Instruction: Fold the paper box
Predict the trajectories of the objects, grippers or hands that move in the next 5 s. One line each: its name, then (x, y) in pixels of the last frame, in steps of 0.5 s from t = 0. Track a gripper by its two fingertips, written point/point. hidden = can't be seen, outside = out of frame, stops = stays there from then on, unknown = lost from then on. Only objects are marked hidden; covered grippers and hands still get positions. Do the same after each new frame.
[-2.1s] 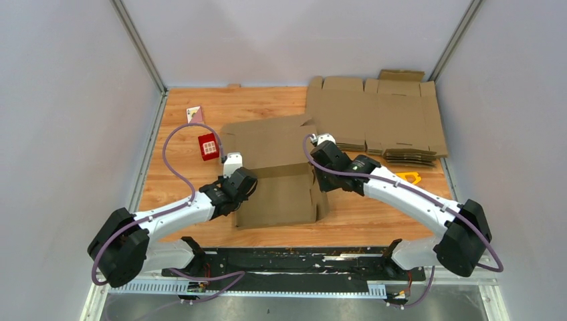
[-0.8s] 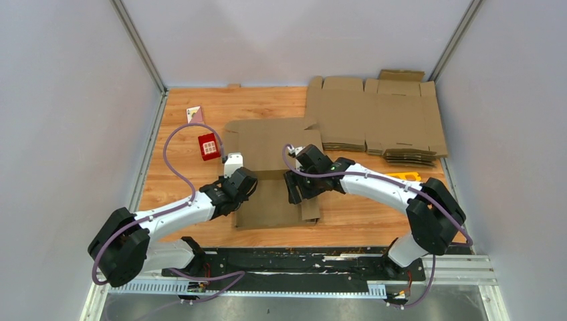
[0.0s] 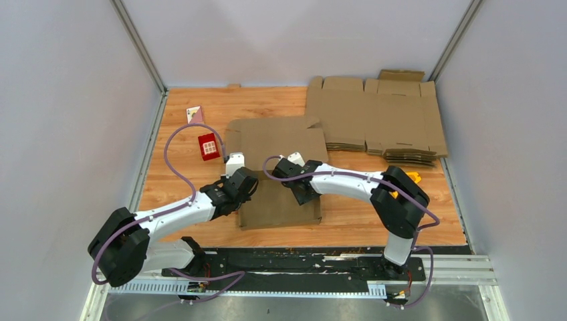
robot's left gripper: (239, 189)/(239, 189) (240, 189)/(240, 189) (241, 189)/(241, 189) (238, 190)/(238, 190) (238, 190)/(238, 190) (238, 189)/(238, 189) (238, 189)/(238, 189) (232, 187)/(240, 187) (224, 183)/(248, 181) (214, 161)/(238, 155) (206, 156)/(227, 147)
robot's right gripper: (308, 198)/(316, 194) (316, 194)/(317, 193) (315, 193)/(317, 192) (301, 192)/(316, 183) (309, 192)/(326, 183) (311, 182)/(324, 178) (311, 178)/(315, 177) (308, 178)/(330, 173) (308, 167)/(332, 162) (318, 138)/(342, 140) (323, 132)/(344, 135)

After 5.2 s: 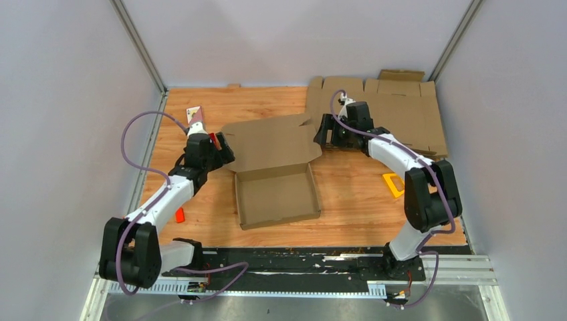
brown cardboard box: (274, 169) (274, 170) (275, 172) (279, 163) (282, 165) (284, 164) (290, 166) (291, 167) (291, 168) (290, 171) (289, 173)
robot's left gripper: (210, 160)/(230, 152) (215, 157)/(229, 149) (231, 148)/(231, 148) (238, 142)/(238, 142) (241, 146)/(241, 146) (244, 144)/(244, 144) (247, 146)/(247, 146) (247, 148)/(247, 148) (247, 148)/(247, 148) (240, 148)/(244, 149) (228, 148)/(246, 149)
robot's right gripper: (316, 139)/(333, 141) (307, 135)/(322, 137) (306, 135)/(307, 135) (314, 125)/(315, 125) (310, 137)/(320, 133) (310, 140)/(333, 132) (323, 121)/(350, 117) (308, 114)/(327, 100) (298, 117)/(306, 106) (300, 117)/(301, 117) (291, 121)/(291, 120)

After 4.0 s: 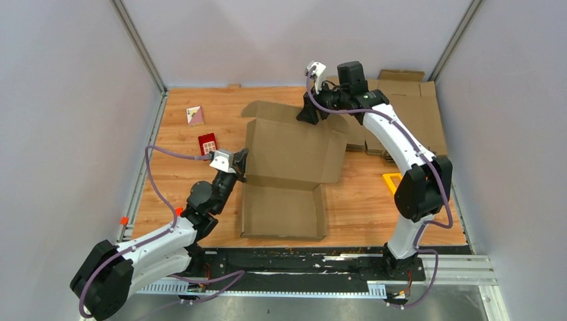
brown cardboard box: (291, 168) (290, 171) (289, 173) (287, 176) (286, 176) (287, 177) (290, 179) stops
robot's left gripper: (247, 148)/(247, 148) (239, 148)/(245, 150) (227, 148)/(245, 149) (220, 163)/(240, 161) (222, 167)/(242, 167) (226, 165)/(248, 168) (226, 163)/(249, 166) (239, 151)/(252, 155) (250, 156)/(256, 158) (251, 153)/(255, 154) (251, 158)/(253, 158)
robot's right gripper: (298, 117)/(305, 108) (300, 116)/(301, 115) (291, 122)/(291, 121) (293, 143)/(293, 142) stops

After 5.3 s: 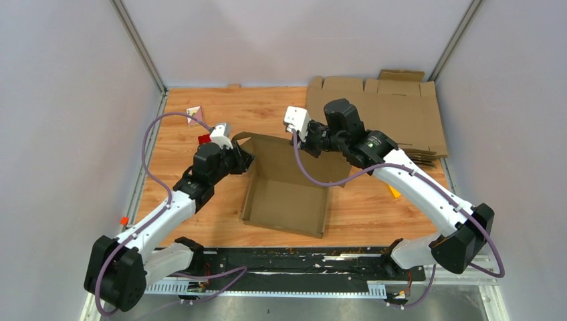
robot's left gripper: (252, 156)/(254, 156) (252, 160)/(254, 160) (252, 166)/(252, 166) (253, 165)/(253, 165) (253, 166)/(253, 166) (253, 166)/(253, 166) (253, 166)/(253, 166) (252, 166)/(254, 166) (247, 166)/(254, 167) (242, 168)/(252, 170) (243, 168)/(246, 169)
robot's right gripper: (291, 143)/(291, 142) (289, 144)/(289, 142) (290, 161)/(299, 140) (318, 161)/(342, 141) (333, 168)/(361, 156) (347, 149)/(372, 143) (343, 145)/(364, 137) (339, 147)/(342, 145) (334, 151)/(334, 151) stops

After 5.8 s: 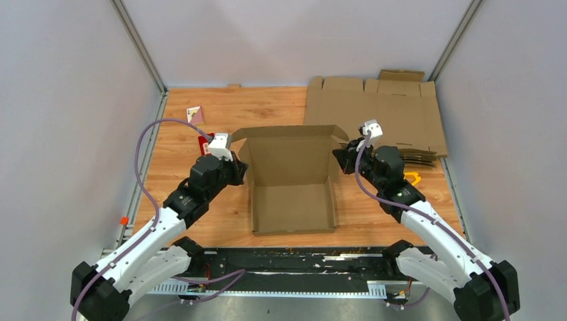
brown cardboard box: (291, 178) (288, 169) (284, 159) (284, 170) (284, 177) (284, 180) (286, 181) (286, 181) (287, 183) stops
robot's left gripper: (247, 164)/(247, 164) (248, 155)/(248, 155) (246, 146)/(246, 146) (245, 157)/(245, 157) (244, 163)/(244, 163) (246, 166)/(246, 166) (241, 174)/(248, 174) (223, 179)/(246, 180) (221, 158)/(245, 166) (255, 153)/(270, 165) (265, 164)/(276, 175)
robot's right gripper: (333, 151)/(334, 151) (327, 143)/(328, 143) (325, 135)/(326, 135) (322, 146)/(323, 146) (324, 153)/(325, 153) (324, 158)/(325, 158) (324, 164)/(325, 164) (324, 165)/(325, 164) stops

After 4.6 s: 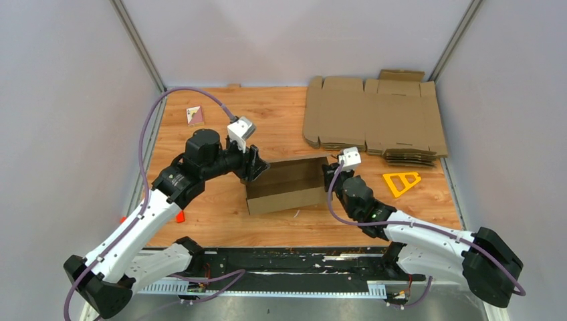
robot's left gripper: (259, 156)/(269, 165) (265, 168)/(275, 178) (268, 189)/(278, 197) (268, 194)/(279, 202) (262, 199)/(277, 208) (236, 188)/(253, 190) (237, 196)/(249, 197) (240, 195)/(246, 196) (245, 189)/(252, 190) (252, 172)/(267, 176) (235, 174)/(256, 176)
robot's right gripper: (323, 166)/(324, 166) (323, 171)/(325, 171) (318, 194)/(339, 183) (321, 193)/(343, 179) (309, 169)/(330, 160) (310, 177)/(325, 171) (309, 178)/(317, 175) (309, 185)/(315, 183) (315, 201)/(321, 198) (314, 205)/(325, 199) (317, 190)/(334, 181)

